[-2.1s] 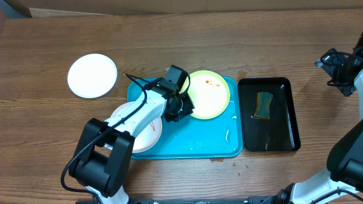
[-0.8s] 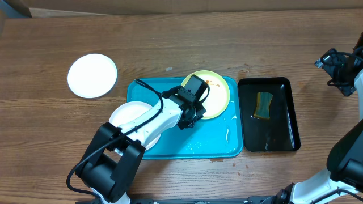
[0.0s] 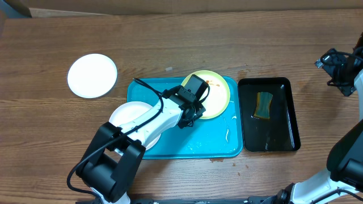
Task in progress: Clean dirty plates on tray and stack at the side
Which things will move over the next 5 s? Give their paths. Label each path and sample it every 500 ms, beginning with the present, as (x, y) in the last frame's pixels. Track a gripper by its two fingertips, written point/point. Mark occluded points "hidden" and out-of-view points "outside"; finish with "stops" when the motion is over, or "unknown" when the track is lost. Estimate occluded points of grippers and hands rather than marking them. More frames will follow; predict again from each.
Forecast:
yellow plate: (205, 95) (214, 105) (202, 109) stops
robot's left gripper: (191, 116)/(195, 114) (194, 119)/(194, 119) (178, 120)/(178, 120) (172, 120)/(179, 117) (176, 117)/(176, 117) stops
robot's right gripper: (320, 64)/(340, 84) (320, 64)/(340, 84) (320, 64)/(340, 84) (320, 64)/(340, 84) (320, 64)/(340, 84) (305, 61)/(323, 80) (264, 86)/(288, 99) (257, 102)/(278, 108) (261, 113)/(265, 114) (254, 102)/(270, 106) (260, 104)/(264, 105)

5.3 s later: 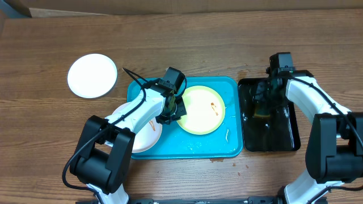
green and yellow sponge: (263, 105) (263, 104) (263, 103) (262, 102) (262, 100) (264, 100) (262, 103) (264, 102) (260, 100) (231, 99) (222, 103)
robot's right gripper: (255, 98)/(268, 101) (255, 96)/(268, 99) (262, 105)/(264, 105) (261, 104)/(265, 105) (263, 101)/(263, 101) (264, 97)/(264, 97) (265, 102)/(265, 102) (266, 101)/(266, 101) (261, 100)/(261, 100) (229, 95)/(229, 95) (222, 91)/(222, 91)

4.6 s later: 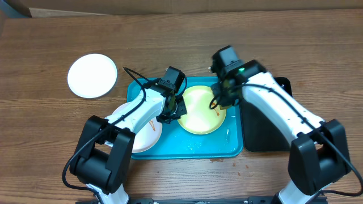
yellow plate: (202, 110) (202, 110) (202, 110) (202, 111) (202, 111) (202, 111) (202, 111) (203, 112) (208, 114) (210, 93) (241, 87)
green and yellow sponge: (225, 99) (222, 104) (219, 110) (207, 111) (228, 100) (263, 95) (263, 100) stops
robot's left gripper: (177, 116)/(177, 116) (177, 116)/(177, 116) (177, 116)/(177, 116) (176, 117)/(176, 116) (176, 116)/(177, 116) (175, 117)/(178, 116) (172, 118)/(181, 115) (178, 119)/(189, 117) (183, 118)/(183, 118) (180, 98)/(180, 98) (215, 81)/(215, 81)
robot's right gripper: (225, 95)/(225, 95) (222, 94)/(223, 94) (219, 104)/(219, 104) (209, 115)/(209, 115) (224, 92)/(224, 92) (265, 93)/(265, 93) (258, 99)/(271, 100) (283, 67)/(310, 77) (292, 68)/(318, 79) stops

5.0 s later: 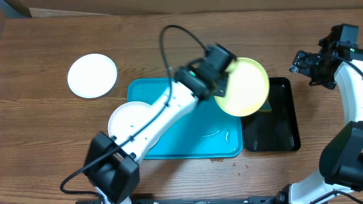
yellow plate: (241, 87) (266, 96) (268, 95) (264, 91) (260, 89) (238, 82) (158, 63) (84, 69) (84, 72) (88, 70) (94, 74)
robot's left gripper: (215, 81)/(215, 81) (244, 91)/(244, 91) (253, 84)/(254, 84) (252, 80)/(252, 80) (246, 77)/(246, 77) (225, 76)/(225, 76) (119, 65)/(119, 65) (61, 87)/(61, 87) (65, 87)/(65, 87) (70, 84)/(71, 82) (79, 94)/(87, 84)

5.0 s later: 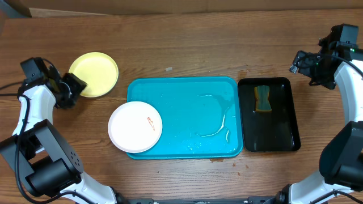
white plate with red smear: (135, 127) (135, 127) (135, 127) (135, 127) (137, 126) (147, 122) (165, 111) (169, 109) (169, 109) (171, 109) (173, 108)
robot's left gripper: (79, 94)/(87, 84) (98, 114)/(105, 105) (109, 126)/(118, 120) (105, 126)/(111, 122) (110, 130)/(112, 129) (120, 131)/(121, 131) (150, 117)/(154, 115) (153, 119)/(162, 117) (140, 110)/(149, 108) (146, 117)/(146, 117) (148, 117)/(153, 116)

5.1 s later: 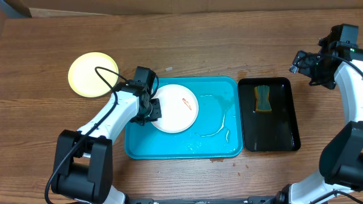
white plate with red smear: (174, 108) (176, 108) (177, 112) (178, 118) stops
robot's right gripper: (292, 68)/(318, 79) (291, 67)/(317, 78) (270, 74)/(286, 82) (255, 97)/(275, 99) (262, 104)/(265, 105) (263, 112)/(265, 112) (253, 101)/(272, 103) (261, 96)/(265, 97) (260, 89)/(265, 90) (260, 99)/(270, 100) (264, 105)/(265, 105)

